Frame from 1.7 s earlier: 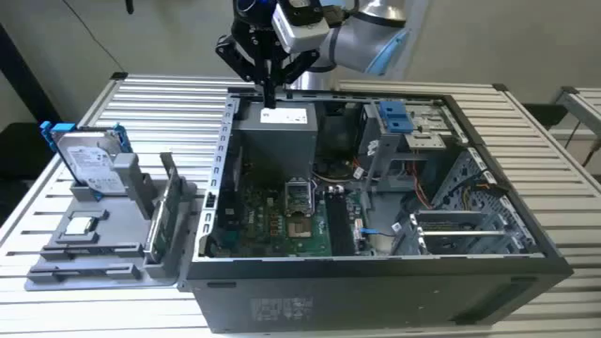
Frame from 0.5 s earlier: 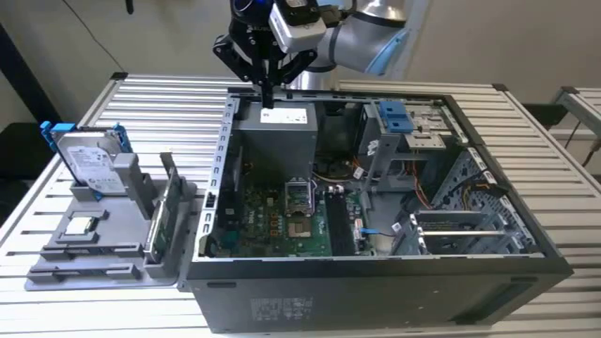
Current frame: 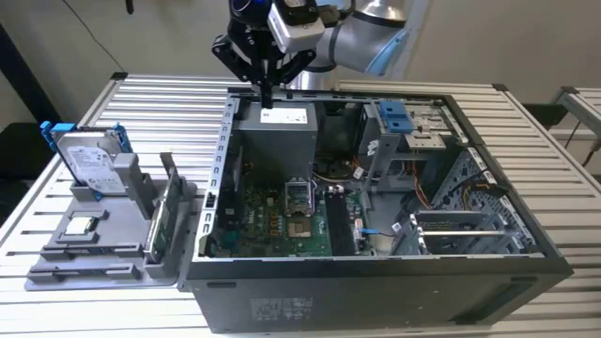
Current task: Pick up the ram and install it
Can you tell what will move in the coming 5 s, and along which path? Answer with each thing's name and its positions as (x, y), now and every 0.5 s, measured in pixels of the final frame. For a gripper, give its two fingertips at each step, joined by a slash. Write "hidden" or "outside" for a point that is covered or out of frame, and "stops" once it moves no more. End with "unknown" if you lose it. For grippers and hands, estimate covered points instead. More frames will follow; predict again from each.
gripper: (268, 107)/(268, 107) (267, 107)/(266, 107) (264, 107)/(263, 107) (260, 107)/(259, 107) (255, 107)/(255, 107) (249, 107)/(249, 107) (241, 107)/(240, 107) (234, 107)/(234, 107) (228, 107)/(228, 107) (223, 107)/(223, 107) (219, 107)/(218, 107)

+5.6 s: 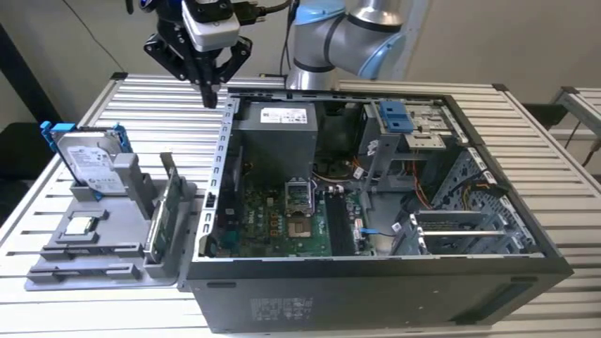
gripper: (213, 107)/(212, 107) (207, 107)/(207, 107) (202, 107)/(202, 107) (197, 107)/(196, 107) (190, 107)/(189, 107) (183, 107)/(183, 107) (177, 107)/(176, 107) (171, 107)/(170, 107) (166, 107)/(165, 107) (161, 107)/(160, 107) (151, 107)/(151, 107)

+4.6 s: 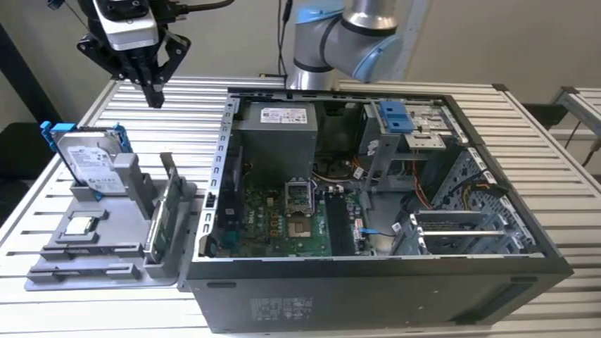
gripper: (159, 107)/(159, 107) (149, 107)/(148, 107) (132, 107)/(131, 107) (114, 107)/(114, 107) (97, 107)/(97, 107) (82, 107)/(82, 107) (70, 107)/(70, 107) (65, 107)/(65, 107) stops

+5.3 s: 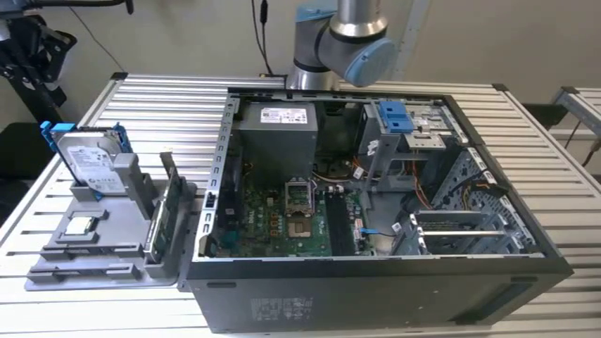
gripper: (57, 107)/(57, 107) (52, 107)/(52, 107) (52, 107)/(51, 107) (52, 107)/(51, 107) (51, 107)/(51, 107) (45, 107)/(44, 107) (38, 107)/(37, 107) (31, 115)/(31, 115) (27, 120)/(26, 120) (25, 122)/(24, 122) (22, 126)/(22, 126)

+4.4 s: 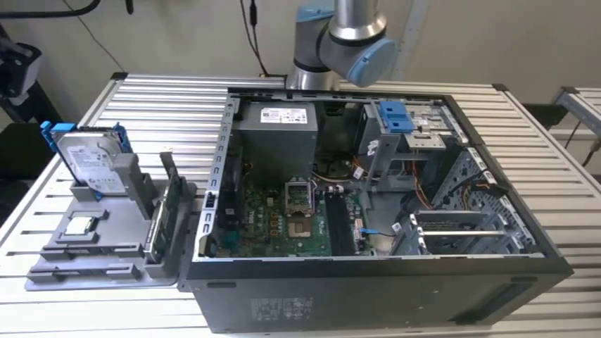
gripper: (25, 122)/(25, 122) (23, 125)/(22, 125) (20, 129)/(20, 129) (17, 133)/(17, 133) (14, 137)/(13, 137) (13, 137)/(12, 137) (13, 137)/(12, 137) (15, 138)/(14, 138) (22, 140)/(21, 140) (23, 149)/(22, 149) (18, 161)/(18, 161)

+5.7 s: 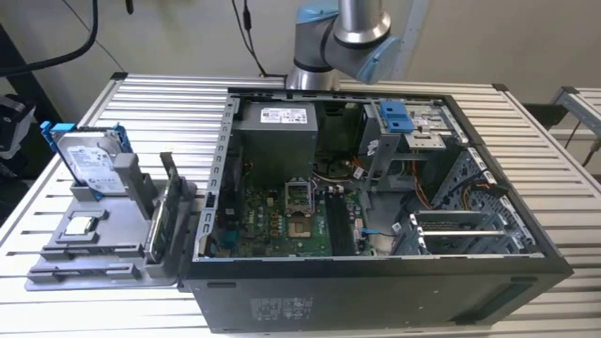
gripper: (18, 174)/(17, 174) (19, 180)/(18, 180) (19, 185)/(18, 185) stops

